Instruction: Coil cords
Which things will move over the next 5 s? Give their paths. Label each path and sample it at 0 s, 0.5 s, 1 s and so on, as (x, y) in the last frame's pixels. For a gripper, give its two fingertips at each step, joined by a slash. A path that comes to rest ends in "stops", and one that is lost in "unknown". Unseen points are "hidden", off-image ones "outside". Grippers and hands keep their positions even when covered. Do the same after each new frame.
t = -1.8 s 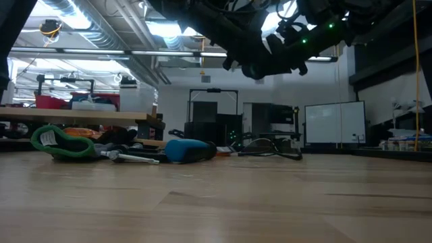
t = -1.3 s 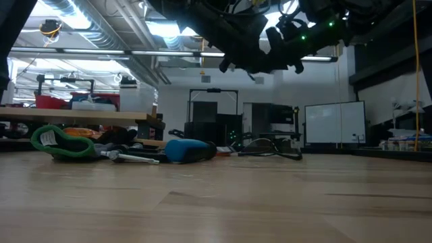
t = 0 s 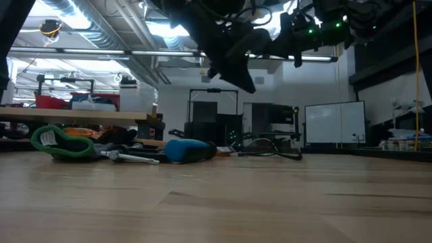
black spool: (258, 43) (275, 34) (287, 29) (291, 23) (291, 18) (291, 15) (288, 11) (284, 6) (293, 15) (315, 33) (331, 60)
green cord: (267, 43) (288, 49) (298, 45) (302, 41) (302, 36) (302, 34) (299, 31) (296, 27) (300, 35) (311, 52) (321, 72)
robot's left gripper: (252, 91)/(252, 91) (248, 94)/(248, 94) (254, 93)/(254, 93) (234, 56)/(234, 56) (270, 60)/(273, 56) (297, 76)/(303, 74) (306, 72)/(312, 70) (308, 73)/(311, 72) (303, 84)/(303, 84) (295, 98)/(295, 98) (291, 97)/(291, 97)
robot's right gripper: (262, 52)/(262, 52) (276, 44)/(276, 44) (288, 39)/(288, 39) (292, 33)/(292, 33) (291, 29)/(291, 29) (291, 27)/(291, 27) (287, 21)/(287, 21) (283, 16)/(283, 16) (289, 26)/(289, 26) (317, 43)/(317, 43) (342, 73)/(342, 73)

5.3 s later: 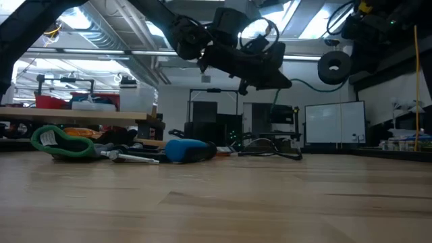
black spool: (334, 68) (325, 80) (310, 87) (286, 87) (278, 73) (279, 59) (289, 52) (298, 45) (307, 45) (314, 53) (322, 62)
green cord: (322, 75) (314, 81) (303, 85) (286, 85) (279, 74) (281, 63) (289, 56) (297, 48) (305, 47) (312, 55) (319, 63)
robot's left gripper: (291, 86)/(291, 86) (291, 75)/(291, 75) (293, 67)/(293, 67) (293, 65)/(293, 65) (297, 64)/(297, 64) (298, 65)/(299, 64) (300, 64)/(300, 63) (299, 69)/(300, 69) (297, 78)/(297, 78) stops
robot's right gripper: (342, 76)/(341, 76) (336, 89)/(336, 89) (320, 95)/(320, 95) (296, 97)/(296, 97) (278, 82)/(278, 82) (284, 61)/(284, 61) (289, 51)/(289, 51) (300, 47)/(300, 47) (317, 56)/(317, 56) (331, 70)/(331, 70) (333, 78)/(333, 78)

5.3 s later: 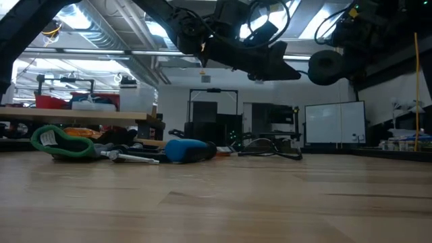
black spool: (326, 68) (326, 66) (326, 66) (323, 67) (314, 70) (302, 63) (287, 45) (280, 34) (277, 25) stops
green cord: (323, 68) (322, 65) (321, 62) (322, 64) (325, 70) (310, 65) (293, 48) (285, 36) (281, 27) stops
robot's left gripper: (299, 77)/(299, 77) (298, 76)/(300, 76) (304, 63)/(307, 62) (306, 50)/(308, 47) (298, 50)/(300, 49) (294, 46)/(296, 44) (295, 48)/(301, 43) (294, 48)/(301, 42) (294, 48)/(301, 42) (297, 41)/(303, 35) (299, 37)/(301, 35)
robot's right gripper: (333, 78)/(333, 78) (333, 76)/(333, 76) (333, 76)/(333, 76) (325, 76)/(325, 76) (320, 79)/(320, 80) (309, 78)/(309, 78) (288, 49)/(289, 49) (275, 31)/(275, 31) (268, 22)/(268, 22) stops

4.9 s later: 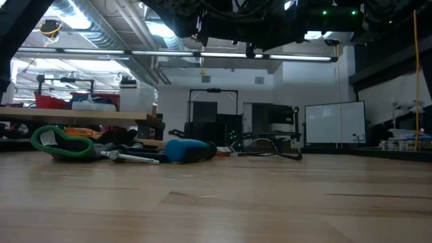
black spool: (277, 22) (278, 21) (298, 34) (309, 51) (304, 58) (303, 56) (302, 53) (301, 50) (295, 44) (268, 29) (240, 14)
green cord: (280, 24) (282, 28) (294, 41) (304, 52) (302, 58) (302, 56) (301, 53) (300, 50) (294, 44) (267, 29) (240, 14)
robot's left gripper: (298, 38)/(302, 34) (297, 50)/(297, 50) (275, 73)/(275, 73) (283, 57)/(283, 57) (287, 53)/(287, 53) (287, 53)/(287, 53) (286, 54)/(287, 53) (286, 53)/(288, 52) (288, 50)/(289, 49) (280, 43)/(280, 43) (242, 19)/(242, 19)
robot's right gripper: (268, 20)/(268, 20) (272, 21)/(272, 21) (305, 46)/(305, 46) (313, 64)/(313, 64) (307, 69)/(307, 69) (308, 67)/(307, 67) (308, 68)/(308, 68) (304, 61)/(304, 61) (301, 58)/(301, 59) (303, 49)/(302, 51) (324, 21)/(323, 22)

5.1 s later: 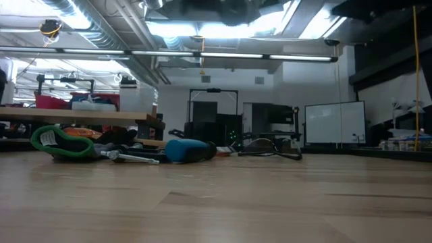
black spool: (235, 11) (183, 30) (171, 50) (218, 72) (264, 94) (251, 122) (241, 144) (243, 144) (240, 143) (237, 142) (251, 145)
green cord: (235, 11) (183, 30) (171, 50) (218, 71) (264, 92) (251, 120) (241, 142) (242, 142) (239, 142) (236, 142) (248, 146)
blue and black screwdriver: (190, 151) (190, 151) (190, 151) (190, 151) (190, 151) (190, 151) (190, 151) (189, 151) (183, 151) (178, 151) (177, 151)
silver wrench: (130, 157) (130, 157) (130, 157) (130, 157) (130, 157) (130, 157) (130, 157) (129, 157) (126, 157) (123, 157) (121, 157)
robot's left gripper: (228, 11)/(228, 11) (149, 14)/(149, 14) (173, 52)/(173, 52) (210, 98)/(210, 98) (249, 102)/(249, 102) (243, 130)/(243, 130) (219, 152)/(219, 152) (215, 155)/(221, 151) (206, 157)/(211, 154) (204, 157)/(211, 153) (200, 159)/(209, 154)
robot's right gripper: (330, 15)/(330, 16) (355, 3)/(355, 5) (357, 7)/(357, 9) (357, 7)/(357, 9) (357, 8)/(357, 10) (359, 19)/(358, 21) (359, 18)/(358, 20) (359, 19)/(358, 20) (361, 27)/(361, 29) stops

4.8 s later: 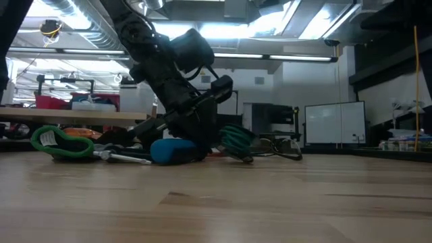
black spool: (237, 142) (271, 149) stops
green cord: (236, 142) (266, 151) (297, 149) (309, 148) stops
blue and black screwdriver: (178, 151) (175, 151) (185, 152) (191, 152) (195, 152) (199, 153) (196, 152) (192, 152) stops
silver wrench: (122, 157) (119, 156) (128, 157) (133, 157) stops
green-cuffed work glove: (73, 144) (72, 144) (81, 144) (85, 144) stops
robot's left gripper: (204, 157)/(211, 153) (198, 163)/(212, 154) (203, 154)/(212, 147) (250, 98)/(251, 95) (228, 41)/(228, 40) (188, 4)/(188, 4) outside (130, 31)/(130, 31) (123, 52)/(122, 51) (111, 63)/(110, 62) (110, 70)/(109, 70)
robot's right gripper: (361, 27)/(361, 29) (361, 27)/(361, 28) (361, 27)/(361, 29) (361, 27)/(361, 29) (361, 26)/(360, 27) (361, 26)/(360, 27) (370, 23)/(370, 25) (395, 10)/(393, 12) (396, 2)/(394, 5) outside outside

